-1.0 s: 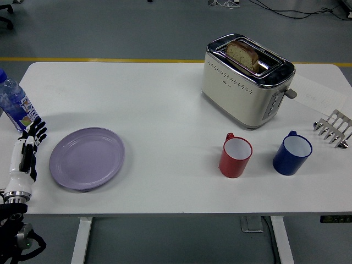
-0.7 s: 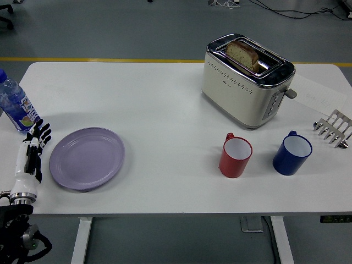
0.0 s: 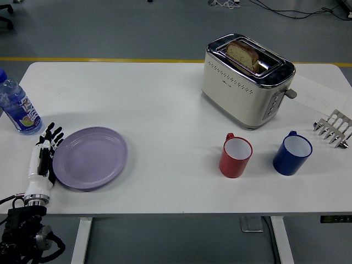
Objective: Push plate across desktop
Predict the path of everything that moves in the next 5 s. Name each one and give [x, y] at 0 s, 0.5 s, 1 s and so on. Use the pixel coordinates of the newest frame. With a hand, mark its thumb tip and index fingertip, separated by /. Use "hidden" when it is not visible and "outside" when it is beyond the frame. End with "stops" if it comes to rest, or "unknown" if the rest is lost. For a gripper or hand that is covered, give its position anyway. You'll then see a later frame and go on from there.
purple plate: [90, 158] [95, 157] [109, 154] [125, 153] [137, 155] [145, 158] [151, 162] [158, 165] [167, 170] [171, 173] [172, 173]
black and white robot hand: [48, 132]/[53, 124] [51, 129]/[55, 120] [65, 127]/[70, 117] [78, 126]/[87, 117] [91, 127]/[100, 118] [98, 129]/[109, 121] [103, 131]/[115, 123] [110, 132]/[122, 125] [120, 134]/[133, 126] [124, 134]/[138, 127] [95, 123]/[107, 114]

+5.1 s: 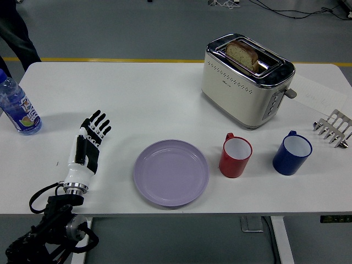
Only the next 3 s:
black and white robot hand: [87, 120]/[99, 111] [28, 113]/[46, 107] [0, 117]/[1, 108] [0, 120]/[16, 114] [0, 121]/[15, 115] [0, 123]/[17, 116] [1, 126]/[20, 118]

